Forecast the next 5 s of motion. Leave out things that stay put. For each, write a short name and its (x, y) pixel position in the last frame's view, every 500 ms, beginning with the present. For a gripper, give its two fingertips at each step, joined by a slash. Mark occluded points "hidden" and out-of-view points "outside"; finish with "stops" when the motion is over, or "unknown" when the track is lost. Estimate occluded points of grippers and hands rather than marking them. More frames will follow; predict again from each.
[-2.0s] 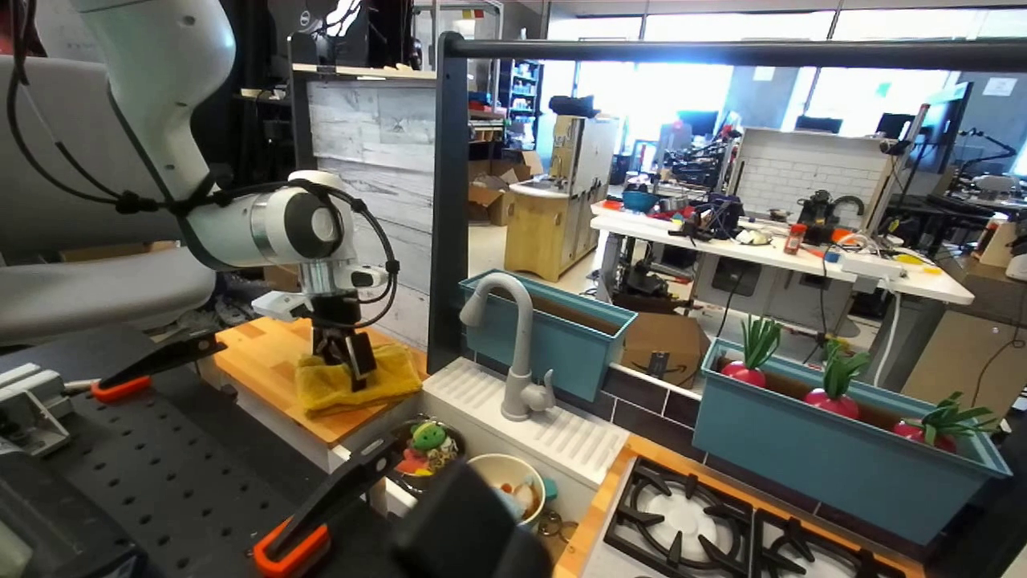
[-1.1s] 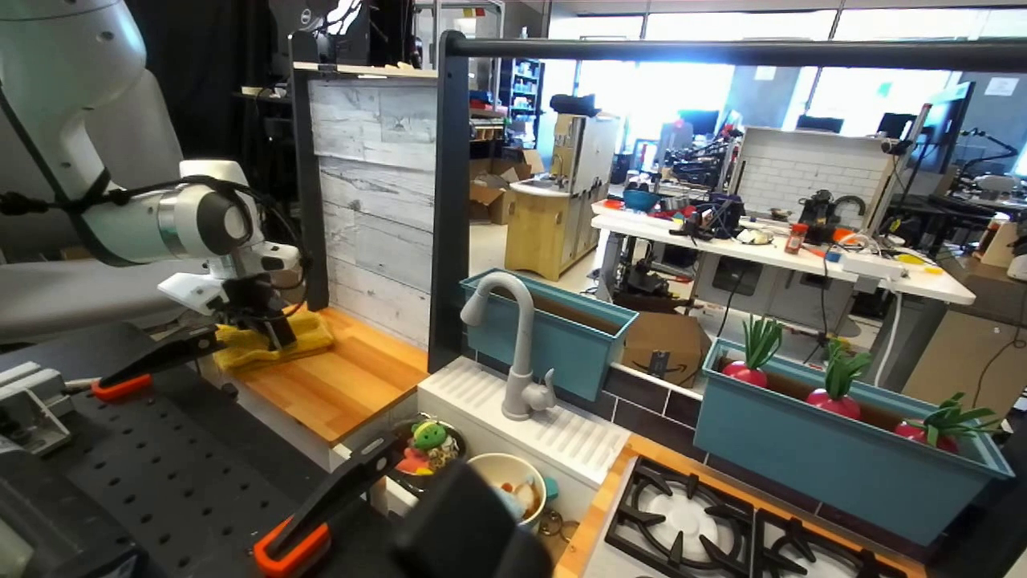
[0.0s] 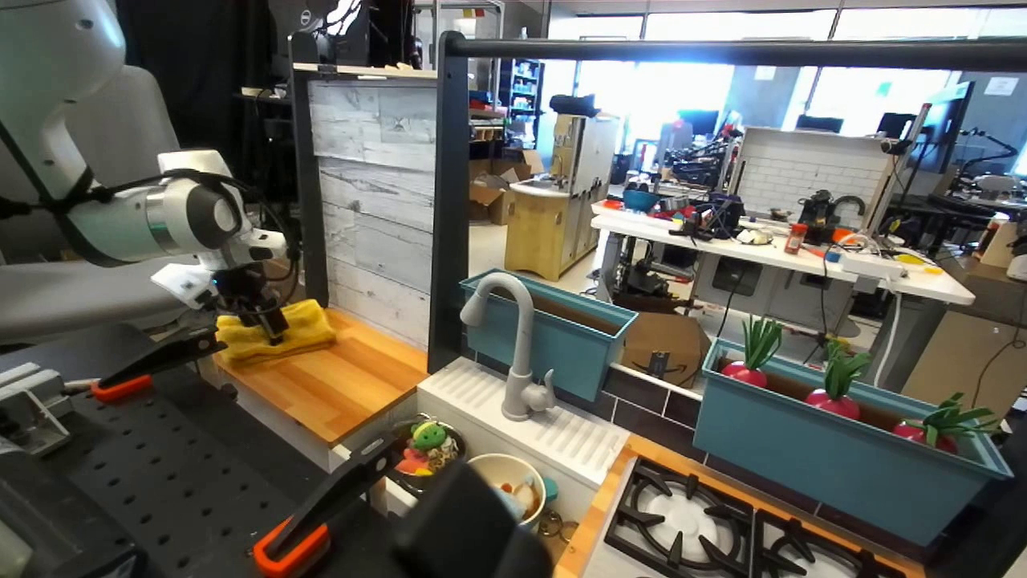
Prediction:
yellow cloth: (274, 332) (297, 355) (285, 351) (270, 345) (289, 371) (288, 369) (295, 352) (358, 370) (321, 340) (329, 341) (343, 347)
gripper: (280, 347)/(255, 334) (301, 376)/(278, 364) (302, 382)/(280, 370) (245, 366)/(228, 348) (285, 397)/(278, 377) (277, 389)/(271, 369) (286, 376)/(276, 356) (370, 396)/(360, 377) (315, 350)/(301, 332) (384, 387)/(373, 370) (346, 371)/(334, 354)

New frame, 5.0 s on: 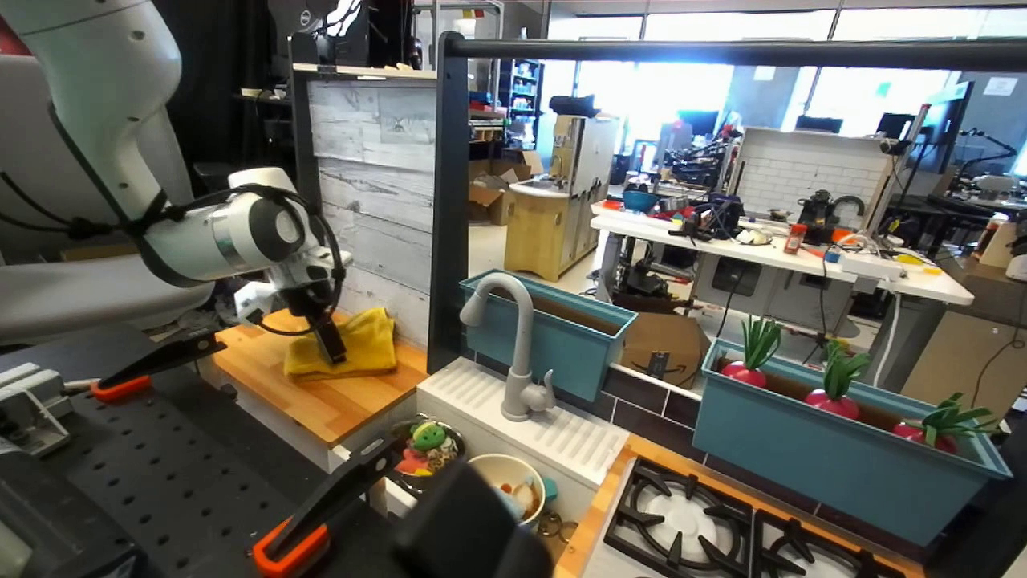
yellow cloth: (343, 347) (309, 348) (299, 351) (293, 352) (290, 353) (287, 353) (301, 350) (355, 371) (351, 357) (368, 366) (338, 351)
gripper: (346, 371)/(334, 354) (305, 370)/(297, 353) (329, 391)/(320, 374) (245, 337)/(232, 318) (290, 386)/(287, 363) (287, 375)/(286, 351) (298, 366)/(296, 342) (369, 408)/(372, 381) (335, 363)/(335, 337) (384, 403)/(387, 375) (325, 366)/(320, 341)

